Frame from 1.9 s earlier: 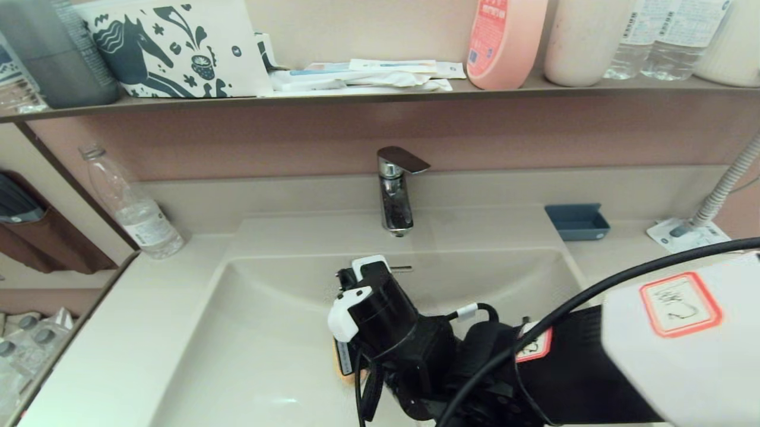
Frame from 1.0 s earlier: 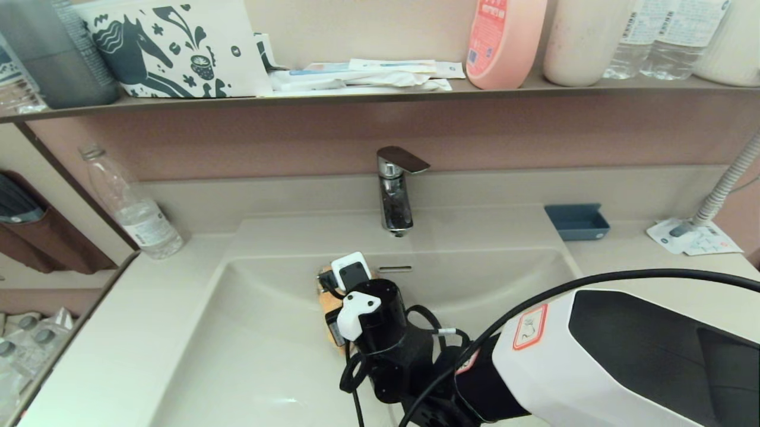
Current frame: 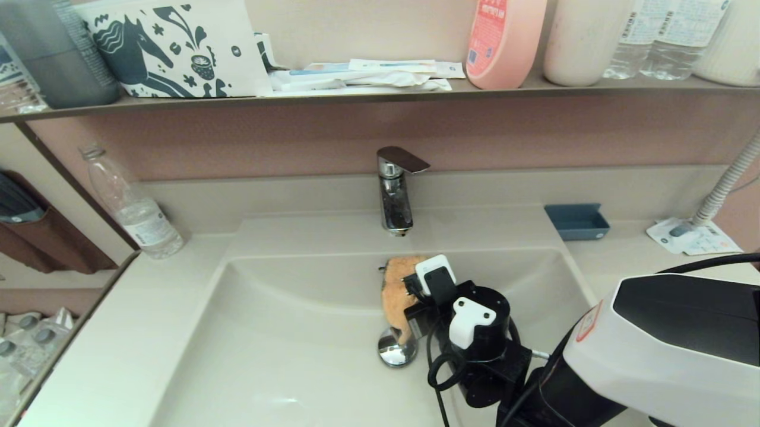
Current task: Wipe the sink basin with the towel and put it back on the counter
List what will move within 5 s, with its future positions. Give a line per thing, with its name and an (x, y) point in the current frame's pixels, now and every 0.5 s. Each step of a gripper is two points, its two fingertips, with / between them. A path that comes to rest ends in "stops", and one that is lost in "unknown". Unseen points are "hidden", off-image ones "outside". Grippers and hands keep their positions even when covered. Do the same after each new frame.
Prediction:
orange towel: (407, 297) (459, 294) (496, 284) (460, 288) (444, 292) (456, 293) (471, 291) (516, 266) (561, 242) (658, 233) (737, 295)
robot's right gripper: (418, 273)/(419, 272) (469, 267)/(471, 267) (513, 258)/(515, 258) (476, 265)/(477, 264) (414, 281)/(416, 280) (425, 278)/(426, 277) (480, 264)/(481, 264) (524, 250)/(526, 250) (552, 227)/(554, 226) (671, 191)/(674, 190) outside

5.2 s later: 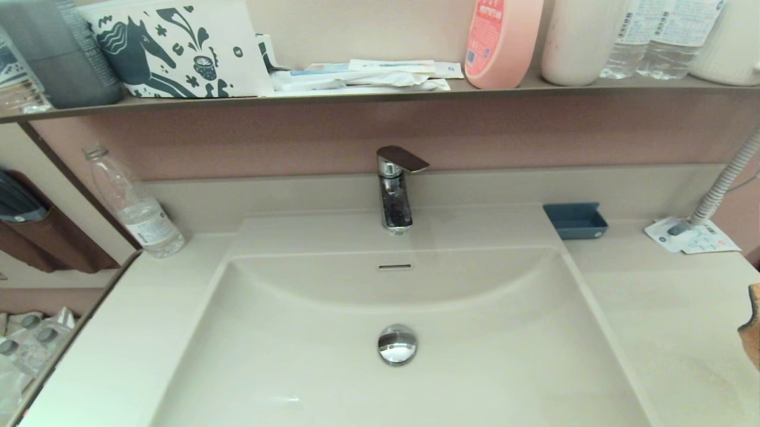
orange towel: (753, 330) (757, 349) (755, 346) (752, 341) stops

